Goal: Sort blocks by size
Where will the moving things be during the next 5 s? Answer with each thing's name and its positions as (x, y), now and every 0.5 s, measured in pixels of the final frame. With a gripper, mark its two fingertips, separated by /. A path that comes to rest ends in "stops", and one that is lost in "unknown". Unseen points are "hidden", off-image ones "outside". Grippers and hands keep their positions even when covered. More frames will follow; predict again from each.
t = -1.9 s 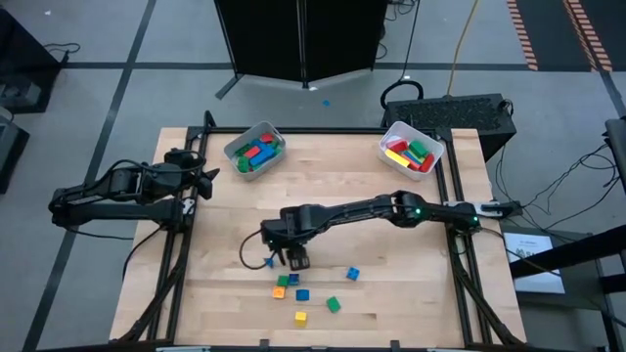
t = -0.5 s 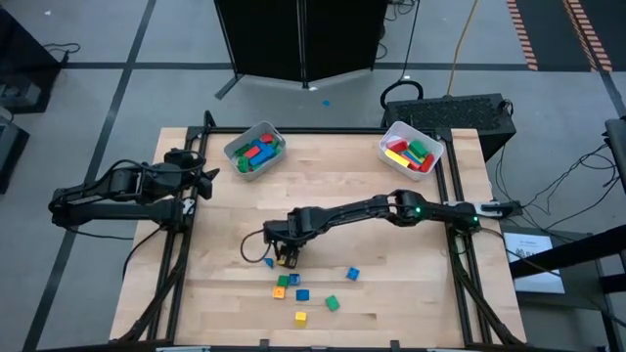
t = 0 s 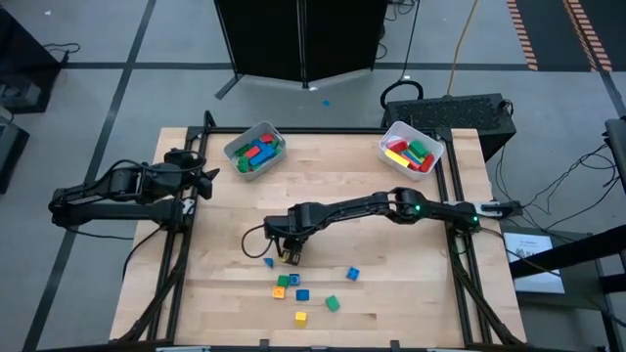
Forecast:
blue triangular block: (269, 262) (269, 262) (269, 262) (269, 262) (269, 262) hidden hidden hidden hidden hidden (266, 151)
robot's right gripper: (290, 244)/(292, 238) (263, 206)/(266, 200) (249, 148)/(257, 142) (243, 194)/(249, 183) (260, 258)/(263, 240) (263, 268)/(268, 251) (274, 262)/(276, 255) (270, 233)/(272, 226) (248, 153)/(252, 149) (247, 140)/(259, 131) (285, 244)/(285, 231)

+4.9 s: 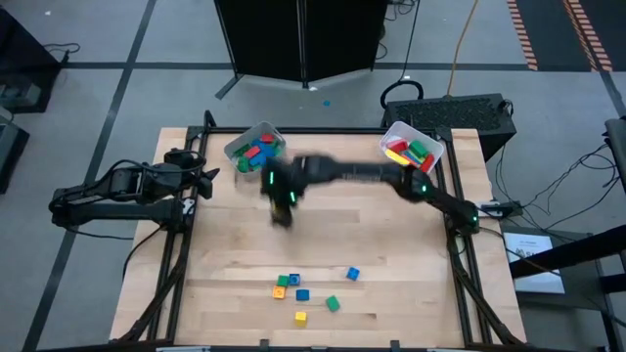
blue studded brick: (293, 280) hidden hidden hidden hidden (307, 278) hidden hidden hidden hidden hidden
robot's right gripper: (269, 222)/(271, 210) (293, 272)/(292, 257) (288, 286)/(288, 271) (291, 290)/(293, 275) (295, 286)/(299, 275) (290, 268)/(292, 259) (306, 292)/(305, 268) (305, 291)/(305, 269) (306, 281)/(306, 271) (295, 252)/(296, 244) (257, 163)/(261, 158)

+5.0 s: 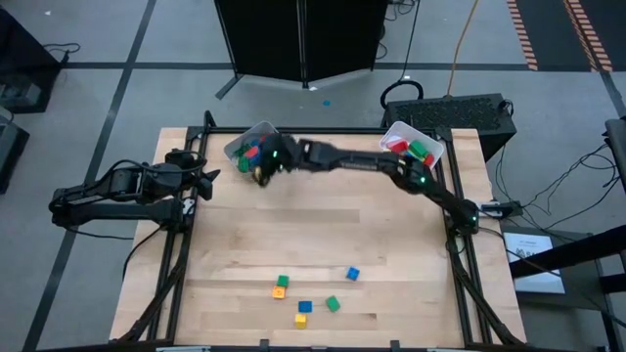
blue cube: (305, 306) (305, 306) (305, 306) (305, 306) (323, 319) (330, 324) hidden hidden hidden (330, 324) (330, 324)
orange studded brick: (279, 292) (279, 292) (279, 292) hidden (320, 303) (321, 308) hidden hidden hidden hidden hidden
green cube: (283, 281) (283, 281) (283, 281) hidden hidden hidden (291, 271) stops
robot's right gripper: (257, 163)/(261, 158) (256, 141)/(267, 132) (267, 237)/(270, 225) (263, 298)/(261, 281) (272, 301)/(273, 286) (286, 295)/(288, 281) (314, 326)/(313, 309) (320, 318)/(317, 298) (319, 312)/(316, 292) (316, 302)/(315, 291) (291, 256)/(291, 248)

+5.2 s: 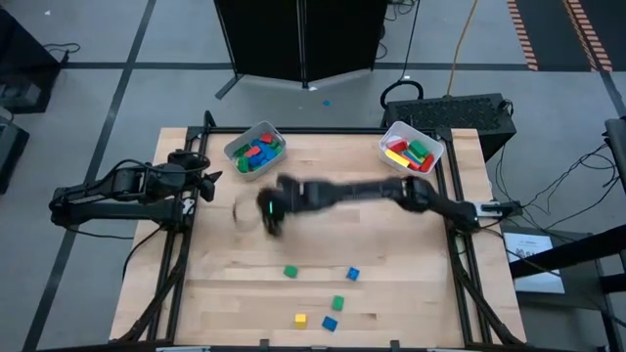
blue studded brick: (353, 274) (353, 274) (353, 274) (353, 274) hidden hidden hidden hidden hidden hidden (252, 162)
robot's right gripper: (267, 214)/(269, 207) (259, 136)/(264, 133) (254, 134)/(265, 125) (311, 229)/(313, 215) (338, 270)/(344, 256) (345, 281)/(352, 264) (349, 279)/(356, 261) (350, 276)/(357, 259) (346, 265)/(349, 259) (296, 214)/(299, 208) (247, 135)/(252, 132)

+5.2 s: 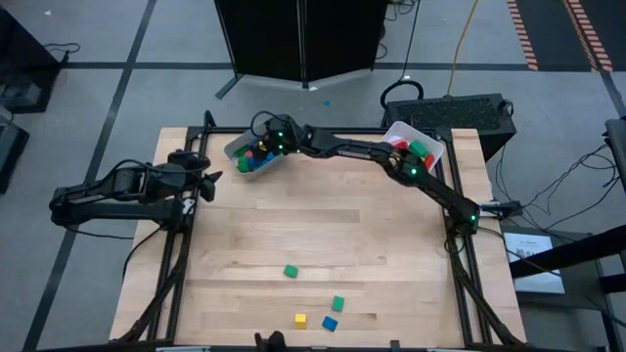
green cube: (291, 271) (291, 271) hidden hidden hidden hidden (256, 159) stops
robot's right gripper: (248, 145)/(259, 141) (269, 206)/(273, 192) (280, 283)/(281, 265) (284, 277)/(288, 257) (287, 268)/(290, 258) (273, 246)/(275, 240) (251, 155)/(255, 152) (249, 159)/(259, 152) (299, 276)/(301, 257) (334, 316)/(335, 296) (337, 318)/(339, 300)

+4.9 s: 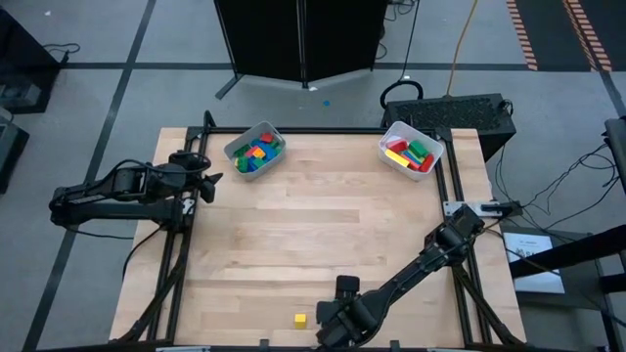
robot's right gripper: (336, 321)/(338, 302) (337, 313)/(339, 295) (328, 300)/(329, 289) (298, 261)/(299, 251) (253, 157)/(259, 151) (254, 147)/(263, 142) (283, 229)/(286, 215) (315, 310)/(318, 293) (323, 331)/(330, 311) (326, 334)/(333, 313) (323, 320)/(324, 317)

